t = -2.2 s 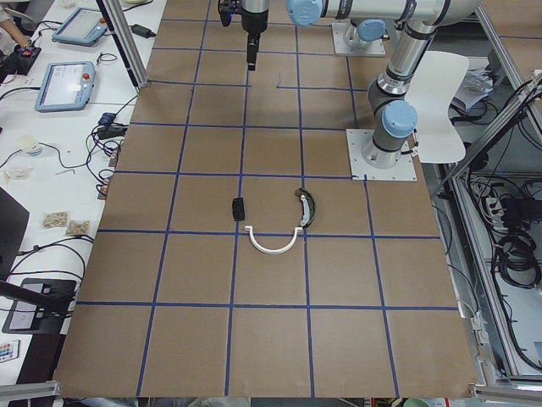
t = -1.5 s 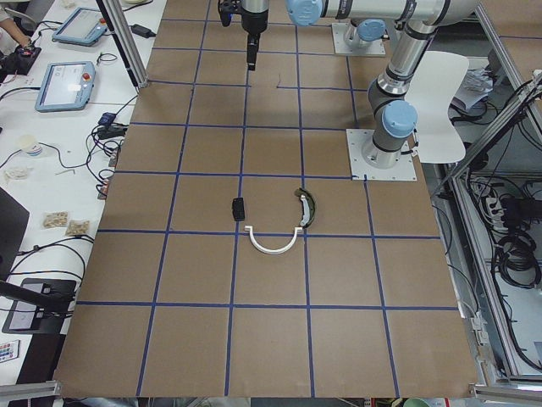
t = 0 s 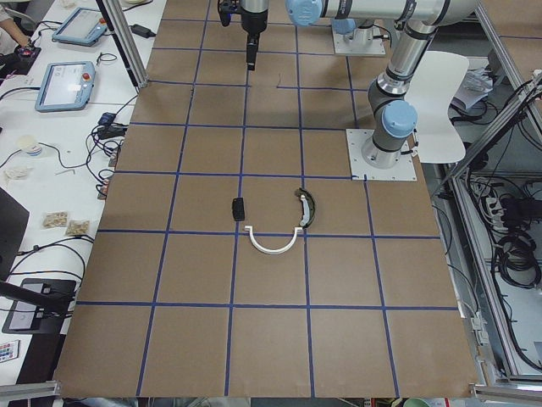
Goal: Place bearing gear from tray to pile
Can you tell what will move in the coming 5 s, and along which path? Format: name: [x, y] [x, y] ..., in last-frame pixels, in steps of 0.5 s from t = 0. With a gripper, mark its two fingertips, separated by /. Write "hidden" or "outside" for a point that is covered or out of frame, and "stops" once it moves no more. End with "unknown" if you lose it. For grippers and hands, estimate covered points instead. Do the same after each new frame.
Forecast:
robot's right gripper: outside outside outside outside outside outside outside outside outside [260, 15]/[258, 14] [254, 60]/[253, 58]

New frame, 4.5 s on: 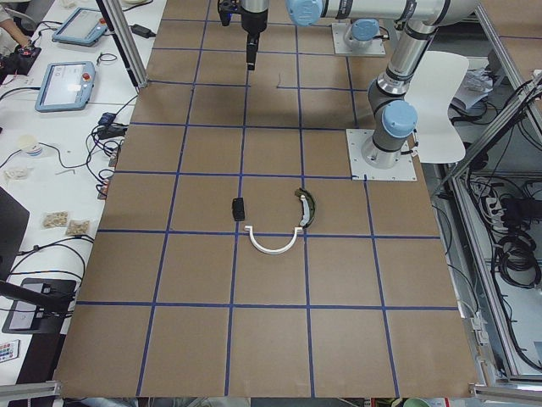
robot's left gripper: [251, 70]/[254, 53] [251, 71]/[254, 53] [251, 71]/[254, 53] [252, 71]/[255, 53] [252, 72]/[255, 55] [257, 82]/[258, 67] [261, 91]/[260, 77] [261, 96]/[260, 83] [259, 95]/[258, 85] [258, 96]/[258, 86] [257, 94]/[257, 90]
robot's right gripper: [260, 18]/[257, 17] [254, 63]/[253, 61] [259, 87]/[259, 84] [262, 91]/[263, 85] [249, 55]/[252, 46] outside outside outside outside outside outside

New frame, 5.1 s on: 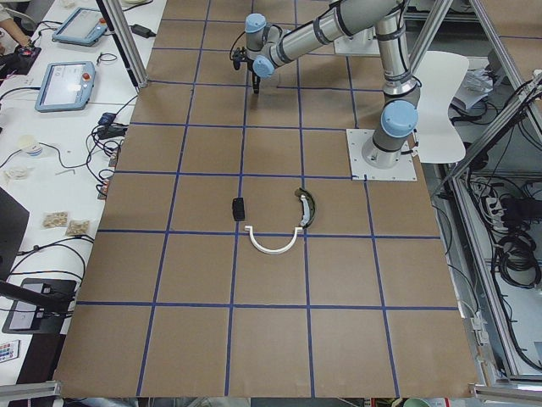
small black bearing gear: [257, 91] [250, 105] [248, 132] [253, 183] [256, 191] [259, 198] stops
small black bearing gear: hidden hidden hidden hidden hidden [263, 86] [263, 86] hidden [267, 96] stops
robot's left gripper: [257, 94]/[257, 90] [247, 97]/[248, 94] [250, 138]/[251, 134] [257, 185]/[259, 180] [261, 198]/[262, 192] [255, 201]/[261, 184] [243, 165]/[248, 145] [245, 137]/[247, 119] [253, 103]/[252, 88] [261, 97]/[259, 84] [267, 98]/[265, 86]
robot's right gripper: outside outside outside outside [241, 36]/[244, 34] [256, 75]/[259, 72] [266, 94]/[270, 90] [248, 67]/[257, 58] [251, 5]/outside outside outside

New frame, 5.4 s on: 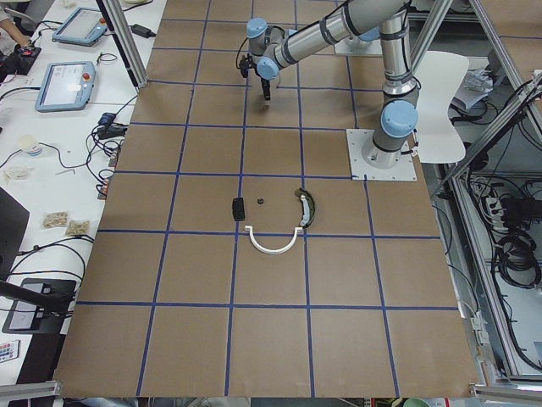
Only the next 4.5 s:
small black bearing gear: [267, 96] [264, 97] [262, 97] [259, 126] [256, 161] [255, 186] [256, 189] stops
robot's left gripper: [268, 100]/[267, 89] [269, 102]/[268, 92] [265, 99]/[265, 95] [254, 121]/[254, 116] [258, 176]/[259, 171] [256, 188]/[257, 183] [258, 192]/[259, 187] [260, 195]/[260, 189] [258, 197]/[260, 181] [245, 153]/[247, 133]

